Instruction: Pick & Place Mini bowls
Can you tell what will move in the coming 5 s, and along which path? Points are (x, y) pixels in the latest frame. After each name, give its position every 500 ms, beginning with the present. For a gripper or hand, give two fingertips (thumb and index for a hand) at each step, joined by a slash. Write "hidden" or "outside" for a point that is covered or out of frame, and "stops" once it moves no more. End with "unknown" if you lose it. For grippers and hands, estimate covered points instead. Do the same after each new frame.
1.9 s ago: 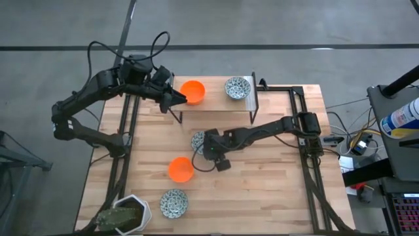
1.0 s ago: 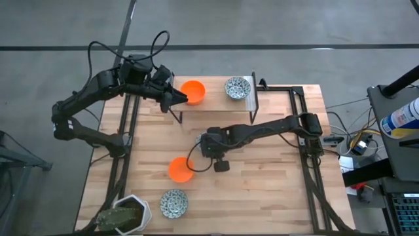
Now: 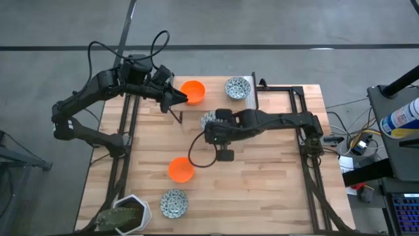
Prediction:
patterned teal bowl: (213, 123) hidden hidden hidden hidden hidden hidden hidden hidden (239, 87) (239, 87)
robot's left gripper: (186, 96)/(187, 99) (186, 96)/(187, 99) (186, 96)/(187, 99) (186, 96)/(187, 99) (186, 96)/(187, 99) (186, 96)/(187, 99) (186, 96)/(187, 99) (184, 105)/(185, 108) (181, 135)/(182, 139) (179, 148)/(180, 151) (177, 156)/(179, 160)
robot's right gripper: (215, 137)/(215, 137) (224, 115)/(224, 115) (234, 93)/(234, 93) (232, 92)/(232, 92) (232, 93)/(232, 93) (234, 95)/(234, 95) (232, 97)/(233, 94) (230, 97)/(232, 92) (222, 100)/(225, 95) (226, 94)/(228, 90) (227, 90)/(229, 86)

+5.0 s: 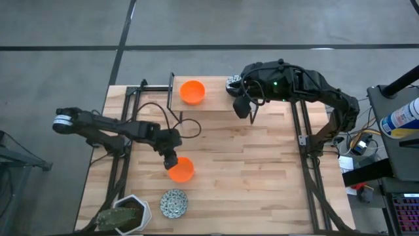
orange bowl: (181, 170) (181, 170) (181, 170) (180, 169) (187, 151) (191, 120) (190, 92) (191, 87) (190, 87) (192, 88) (192, 92)
robot's left gripper: (177, 156)/(179, 160) (177, 157)/(178, 161) (178, 158)/(180, 162) (179, 161)/(179, 161) (189, 152)/(189, 152) (186, 107)/(186, 107) (184, 84)/(184, 84) (183, 79)/(183, 79) (182, 81)/(182, 81) (184, 82)/(184, 83) (184, 85)/(185, 85)

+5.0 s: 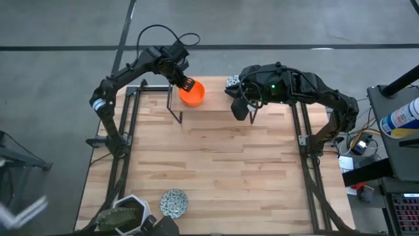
white rack: (13, 206) (27, 129) (54, 82) (97, 47) (137, 38) (168, 42) (207, 35) (263, 11) (315, 5) (350, 0) hidden
hand on the right: outside (19, 103)/(17, 110) (44, 75)/(40, 81) (89, 39)/(86, 45) (134, 26)/(130, 30) (168, 32)/(164, 34) (211, 23)/(206, 24) (268, 3)/(264, 3) outside outside outside
robot's left gripper: (184, 85)/(185, 85) (183, 81)/(187, 84) (182, 88)/(186, 91) (180, 99)/(183, 103) (183, 116)/(185, 121) (180, 137)/(182, 143) (177, 156)/(178, 162) (179, 176)/(179, 182) (176, 185)/(175, 191) (174, 188)/(173, 193) (173, 190)/(173, 194)

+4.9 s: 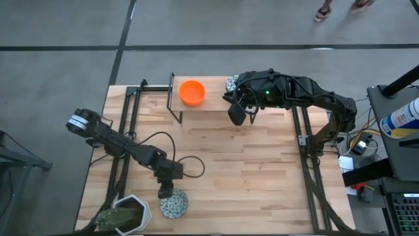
patterned teal bowl: (174, 203) (174, 202) (177, 197) (184, 190) (185, 185) (191, 178) (196, 172) (202, 171) (207, 169) (211, 168) (216, 163)
robot's left gripper: (173, 190)/(173, 194) (175, 192)/(175, 193) (179, 188)/(179, 188) (187, 181)/(187, 181) (187, 179)/(187, 179) (191, 172)/(191, 172) (196, 166)/(196, 166) (202, 163)/(202, 163) (204, 161)/(204, 161) (206, 159)/(207, 159) (217, 144)/(218, 142)
robot's right gripper: (223, 98)/(224, 96) (223, 98)/(224, 96) (220, 114)/(220, 111) (216, 152)/(214, 148) (213, 167)/(207, 156) (206, 176)/(200, 165) (206, 180)/(200, 170) (211, 182)/(206, 174) (216, 181)/(213, 176) (217, 180)/(217, 180) (219, 177)/(218, 177)

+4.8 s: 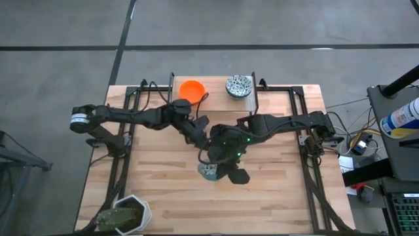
patterned teal bowl: (213, 168) (221, 155) (228, 144) hidden (242, 70) (241, 73) (240, 79) hidden hidden hidden hidden
robot's left gripper: (213, 151)/(214, 150) (218, 135)/(218, 134) (201, 112)/(199, 111) (174, 101)/(169, 102) (167, 99)/(162, 101) (169, 99)/(165, 101) (170, 99)/(165, 101) (170, 99)/(165, 101) (170, 100)/(165, 102) (170, 99)/(166, 101) (183, 106)/(182, 108)
robot's right gripper: (217, 179)/(217, 179) (221, 170)/(221, 170) (226, 153)/(226, 153) (222, 118)/(222, 118) (231, 83)/(231, 83) (232, 80)/(232, 80) (230, 87)/(230, 87) (229, 91)/(229, 91) (230, 91)/(231, 90) (228, 89)/(231, 85) (222, 89)/(223, 89)

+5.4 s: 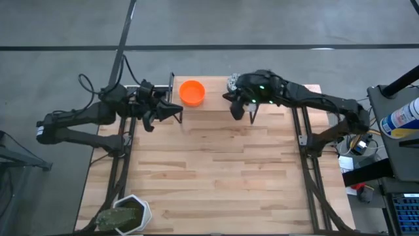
robot's left gripper: (181, 107)/(181, 107) (178, 109)/(178, 109) (170, 117)/(170, 117) (169, 125)/(169, 125) (165, 128)/(165, 128) (162, 128)/(162, 128) (160, 128)/(160, 128) (162, 130)/(162, 130) stops
robot's right gripper: (222, 96)/(222, 96) (236, 107)/(236, 107) (245, 117)/(245, 117) (248, 125)/(248, 125) (254, 131)/(254, 131) (259, 135)/(259, 135) (261, 129)/(261, 129) stops

